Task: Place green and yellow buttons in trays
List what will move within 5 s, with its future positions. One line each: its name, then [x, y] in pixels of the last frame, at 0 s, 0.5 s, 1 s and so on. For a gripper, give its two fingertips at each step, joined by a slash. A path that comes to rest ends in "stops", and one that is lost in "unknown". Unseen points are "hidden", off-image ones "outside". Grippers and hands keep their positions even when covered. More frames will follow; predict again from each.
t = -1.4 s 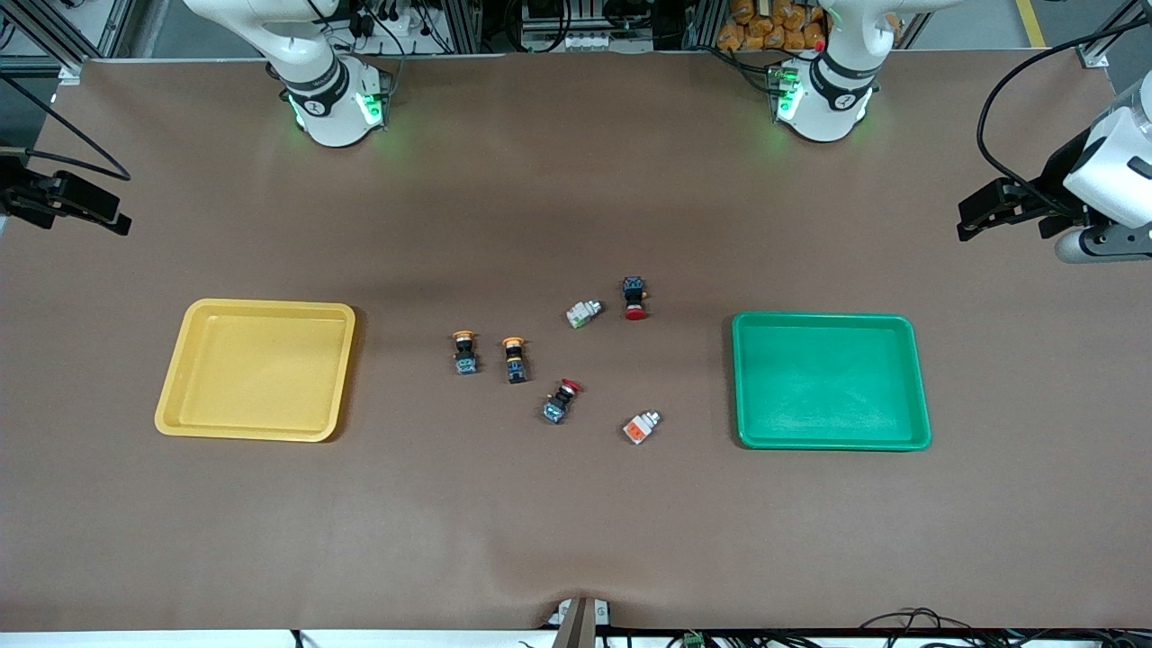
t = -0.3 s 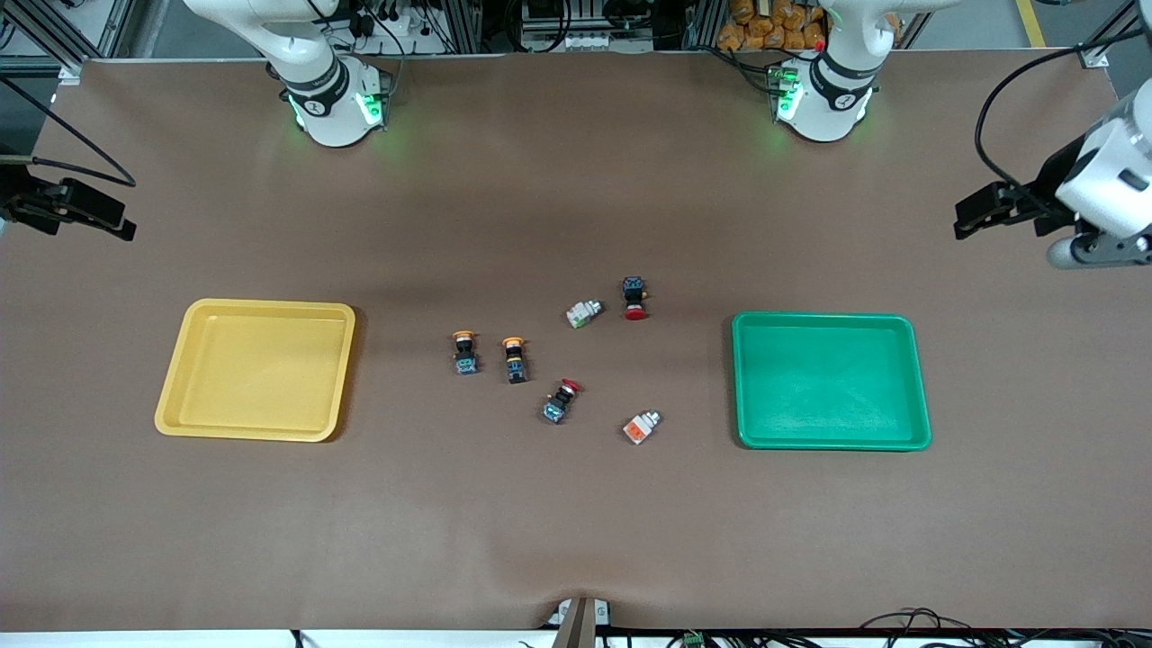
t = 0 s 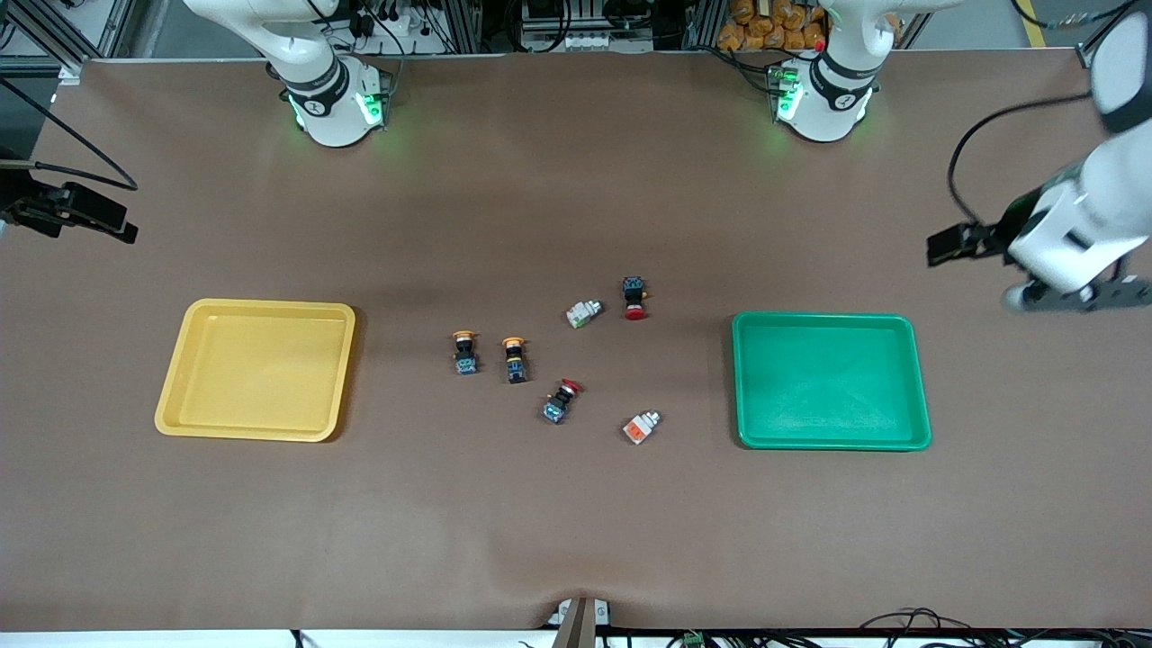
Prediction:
white button with orange end: [641, 427] [641, 427] [641, 427] [641, 427] [641, 427] [641, 427] [641, 427] [641, 427] [646, 436] [704, 439] [781, 421]
robot's left gripper: [930, 266]/[998, 262] [876, 324]/[939, 324] [796, 368]/[855, 375] [748, 405]/[805, 416] [687, 424]/[741, 439] [642, 432]/[691, 447] [624, 424]/[671, 438] [621, 417]/[662, 430] [636, 430]/[658, 438] [697, 432]/[721, 437] [773, 414]/[796, 416]
robot's right gripper: [63, 231]/[133, 236] [62, 231]/[132, 236] [65, 231]/[135, 236] [82, 242]/[152, 245] [95, 248]/[165, 249] [95, 251]/[166, 251] [99, 252]/[170, 252] [99, 252]/[171, 252] [178, 287]/[246, 280] [308, 341]/[364, 329] [394, 372]/[441, 363]

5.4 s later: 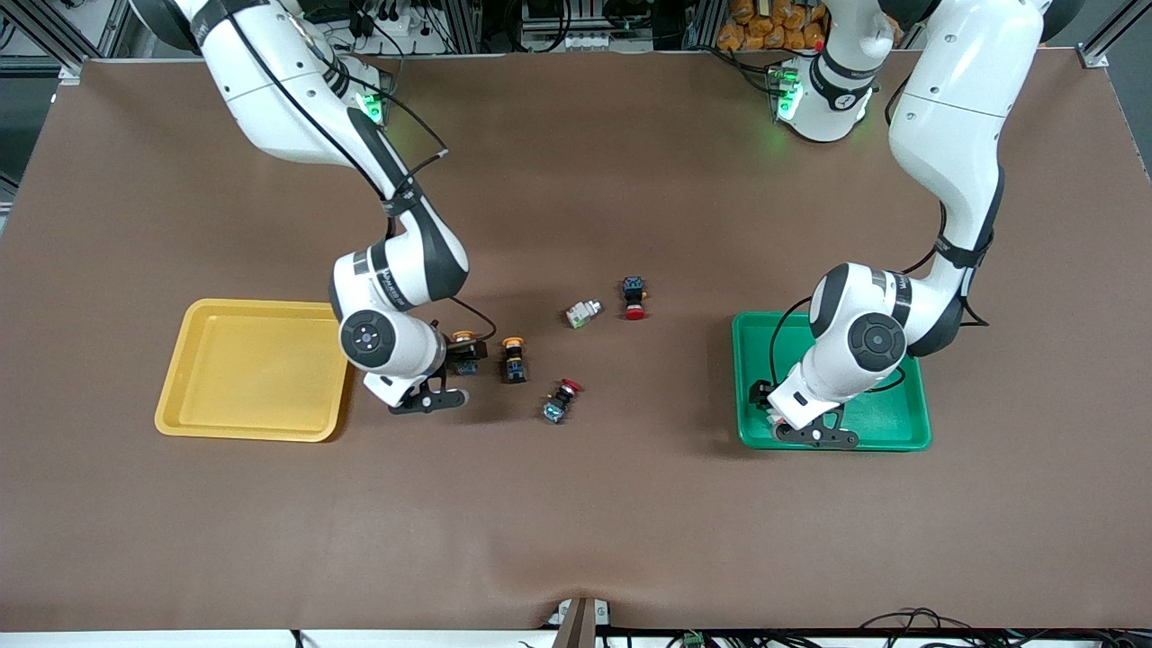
yellow-capped black button: [464, 351] [467, 352] [467, 352] [393, 359] [286, 367] [218, 364] [226, 369] [232, 374] hidden hidden hidden
robot's left gripper: [761, 407]/[800, 411] [763, 402]/[812, 406] [766, 394]/[817, 394] [724, 380]/[776, 379] [662, 357]/[715, 362] [606, 334]/[655, 350] [579, 316]/[623, 336] [560, 296]/[601, 318] [557, 290]/[596, 313] [569, 306]/[592, 320] [593, 321]/[609, 328]
robot's right gripper: [428, 361]/[474, 354] [438, 356]/[482, 349] [455, 356]/[475, 352] [406, 371]/[427, 369] [272, 371]/[294, 368] [209, 365]/[229, 361] [183, 390]/[229, 377] [239, 403]/[288, 387] [323, 384]/[372, 382] [363, 379]/[410, 384] [406, 371]/[454, 377]

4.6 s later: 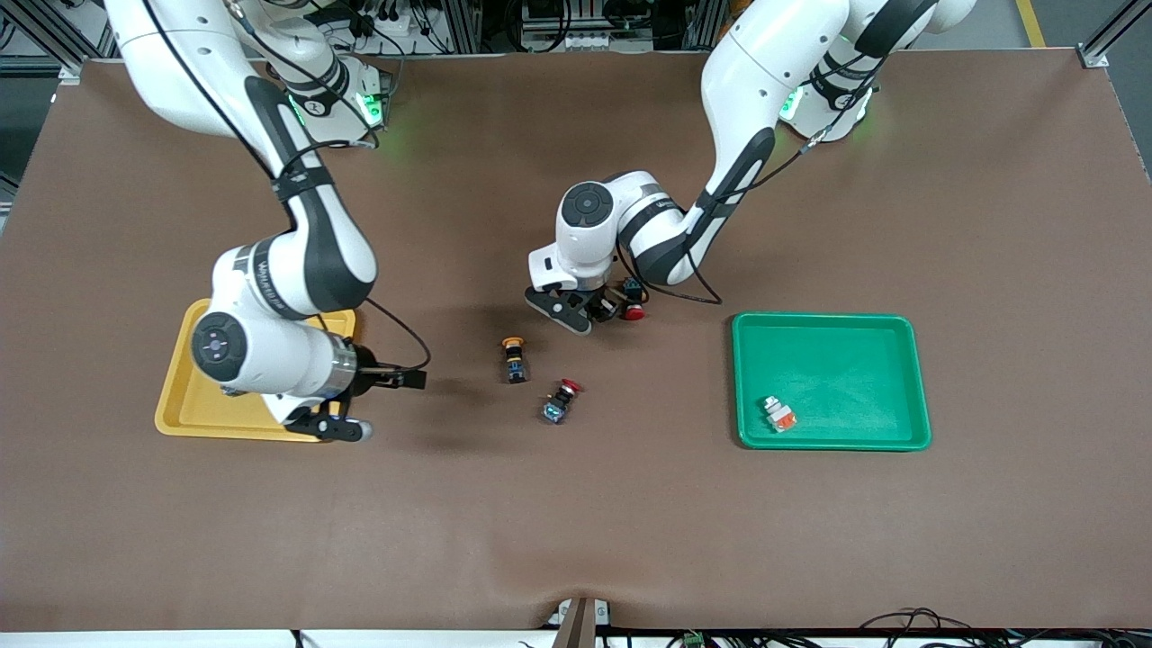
white button with green end: hidden hidden [785, 376] [821, 388] stops
yellow-capped black button: [515, 358] [515, 358] [515, 358] [515, 358] [510, 365] [391, 357] [285, 357] [309, 374] stops
robot's left gripper: [573, 310]/[589, 319] [616, 326]/[633, 331] [763, 379]/[783, 380] [824, 392]/[843, 389] [815, 397]/[837, 394] [817, 405]/[867, 396] [855, 405]/[912, 395] [880, 365]/[946, 361] [927, 261]/[999, 263] [996, 192]/[1069, 195] [1024, 204]/[1101, 211]
robot's right gripper: [373, 376]/[421, 381] [427, 373]/[475, 377] [490, 363]/[536, 365] [498, 368]/[539, 367] [499, 378]/[516, 378] [388, 373]/[406, 374] [278, 370]/[295, 368] [235, 383]/[279, 378] [119, 333]/[184, 325] [57, 229]/[127, 226] [46, 206]/[117, 209]

